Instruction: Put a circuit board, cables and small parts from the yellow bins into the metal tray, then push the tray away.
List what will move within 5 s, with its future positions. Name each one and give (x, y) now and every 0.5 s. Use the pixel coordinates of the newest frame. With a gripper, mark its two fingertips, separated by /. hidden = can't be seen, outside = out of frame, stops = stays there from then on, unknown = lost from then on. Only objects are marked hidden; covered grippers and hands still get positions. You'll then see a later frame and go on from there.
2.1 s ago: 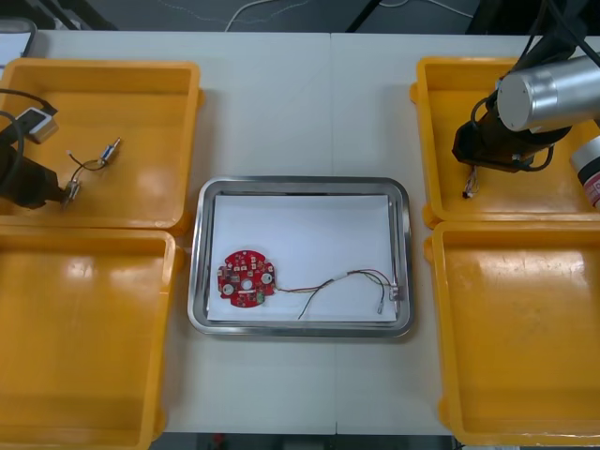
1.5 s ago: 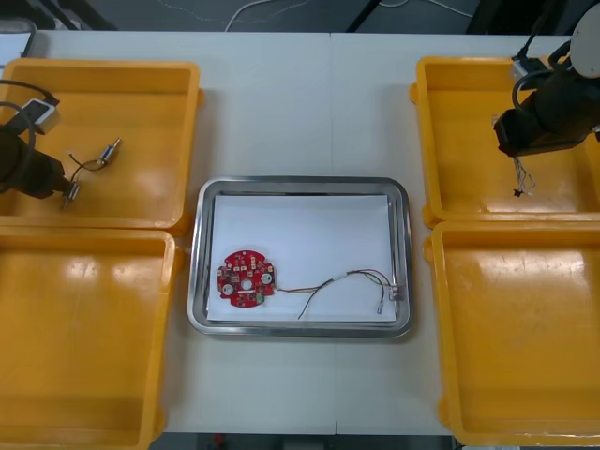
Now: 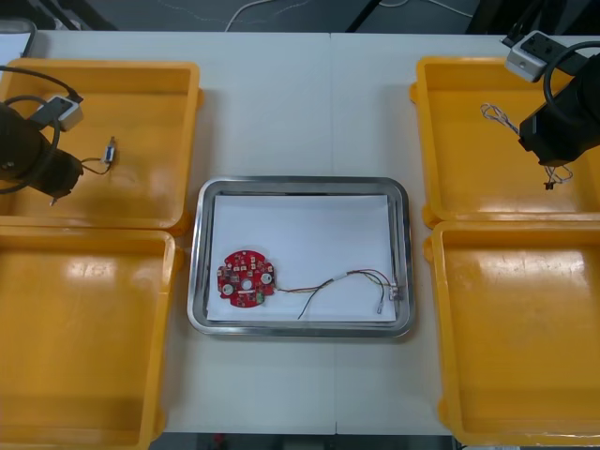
small metal motor with wires: (65, 186) (71, 181) (111, 183) (137, 178) (118, 176) (86, 147) (82, 149) (89, 155) (99, 163) hidden hidden
small metal motor with wires: (108, 156) (114, 155) (137, 168) (152, 169) (147, 171) (145, 179) (145, 179) (145, 179) (145, 179) hidden hidden
grey twisted cable bundle: (529, 146) (525, 159) stops
robot's left gripper: (72, 183)/(66, 180) (75, 176)/(67, 175) (117, 176)/(109, 176) (141, 170)/(133, 172) (120, 168)/(112, 169) (90, 146)/(82, 143) (85, 146)/(77, 144) (85, 150)/(77, 148) (100, 160)/(92, 160) (149, 178)/(140, 178) (198, 202)/(190, 203)
robot's right gripper: (524, 145)/(524, 145) (520, 159)/(520, 159) stops

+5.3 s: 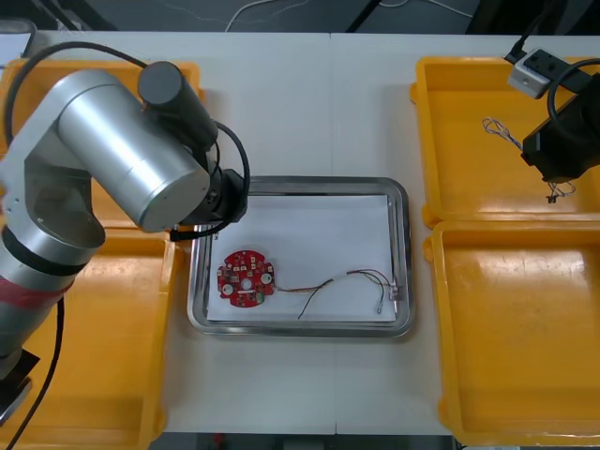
grey twisted cable bundle: (531, 158) (532, 158) (534, 158) (531, 158) (528, 160) (495, 174) (455, 191) (400, 200) (357, 214) (343, 229) (346, 234)
robot's left gripper: (222, 211)/(214, 211) (233, 225)/(226, 225) (236, 218)/(228, 218) (236, 217)/(228, 217) (245, 216)/(221, 216) (255, 202)/(229, 203) (192, 159)/(160, 167) (146, 152)/(115, 163) (141, 155)/(113, 166) (158, 167)/(131, 178) (155, 178)/(131, 187)
robot's right gripper: (527, 159)/(527, 159) (531, 158)/(532, 157) (531, 158)/(531, 158) (527, 159)/(528, 159) (525, 161)/(525, 160) (517, 159)/(517, 158) (469, 191)/(469, 191) (399, 206)/(399, 205) (350, 217)/(351, 216) (340, 232)/(340, 231) (339, 247)/(343, 219)

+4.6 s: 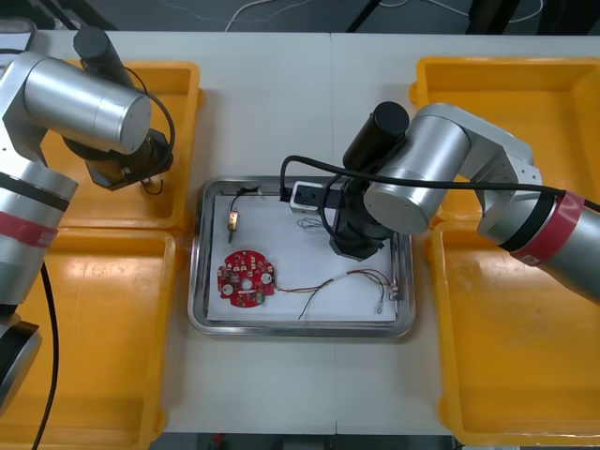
small metal motor with wires: (145, 179) (145, 179) (145, 174) (145, 170) (153, 169) (200, 196) (241, 214) hidden hidden hidden (259, 225)
robot's left gripper: (158, 171)/(131, 181) (151, 180)/(135, 185) (148, 178)/(140, 180) (134, 168)/(125, 169) (160, 166)/(151, 167) (205, 196)/(196, 197) (246, 211)/(238, 212) (261, 222)/(253, 222) (261, 227)/(253, 227) (274, 223)/(246, 224) (266, 193)/(233, 197)
robot's right gripper: (341, 234)/(341, 231) (339, 247)/(343, 219) (357, 238)/(362, 209) (384, 211)/(402, 184) (446, 213)/(475, 195) (515, 222)/(549, 213) (568, 244)/outside (586, 256)/outside (586, 257)/outside (578, 260)/outside (541, 243)/(577, 243)

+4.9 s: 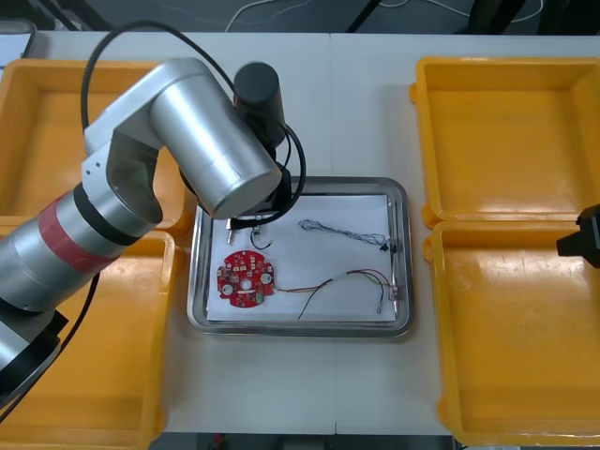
small metal motor with wires: (234, 217) (234, 217) (234, 217) (234, 217) (234, 217) (234, 217) (234, 218) (233, 218) (238, 193) (244, 163) (249, 135)
small metal motor with wires: (259, 225) (259, 225) (259, 225) (259, 225) (259, 225) (259, 225) (259, 226) (258, 226) (262, 200) (267, 169) (272, 141)
grey twisted cable bundle: (347, 234) (347, 234) (347, 234) (347, 234) (347, 234) (347, 234) (347, 235) (346, 234) (349, 204) (352, 174) (355, 145)
metal tray: (301, 256) (301, 256) (301, 256) (301, 256) (301, 256) (301, 256) (301, 257) (300, 256) (304, 225) (307, 192) (311, 161)
red circuit board: (246, 278) (246, 278) (246, 278) (246, 278) (246, 278) (246, 278) (246, 279) (245, 279) (250, 250) (256, 218) (261, 186)
red and black wire harness: (347, 285) (347, 285) (347, 285) (347, 285) hidden hidden (347, 286) (346, 285) (348, 253) hidden hidden
robot's left gripper: (271, 201)/(239, 204) (211, 151)/(176, 153) (103, 153)/(66, 156) (51, 214)/(14, 215) (22, 212)/outside (28, 204)/outside (27, 201)/outside (33, 202)/outside stops
robot's right gripper: (555, 249)/(592, 250) (481, 239)/(513, 230) (418, 270)/(444, 248) (348, 303)/(366, 273) (315, 326)/(320, 292) (306, 349)/(307, 315) (298, 349)/(299, 319) (297, 335)/(297, 325) (305, 299)/(305, 290) (311, 258)/(311, 250) (314, 227)/(313, 220)

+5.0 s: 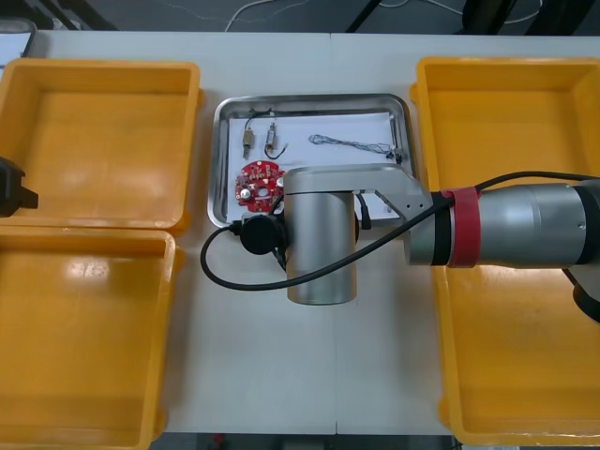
small metal motor with wires: (249, 135) (246, 118) (250, 92) (250, 84) (249, 76) (248, 70) stops
small metal motor with wires: (272, 141) (268, 123) (273, 96) (271, 88) (270, 80) (269, 74) stops
grey twisted cable bundle: (355, 145) (351, 122) (352, 98) (350, 91) (348, 84) (347, 79) stops
metal tray: (311, 161) (310, 140) (312, 112) (311, 106) (309, 99) (307, 94) stops
red circuit board: (261, 186) (261, 166) (263, 137) (262, 130) (261, 122) (261, 116) stops
robot's right gripper: (314, 227)/(313, 220) (316, 202)/(315, 195) (316, 172)/(316, 165) (309, 152)/(309, 146) (307, 157)/(307, 138) (322, 169)/(323, 141) (313, 185)/(318, 154) (356, 205)/(375, 177) (448, 217)/(481, 203) (522, 224)/(560, 221) (569, 240)/outside

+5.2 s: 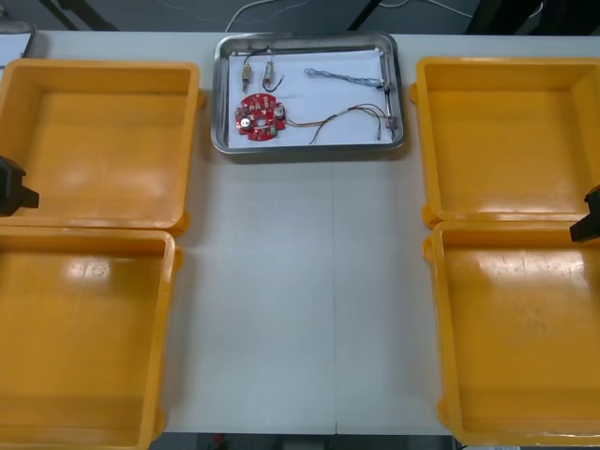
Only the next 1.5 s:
robot's right gripper: (573, 237)/outside (554, 229)/(590, 234) (549, 223)/(585, 226) (549, 223)/(585, 226)

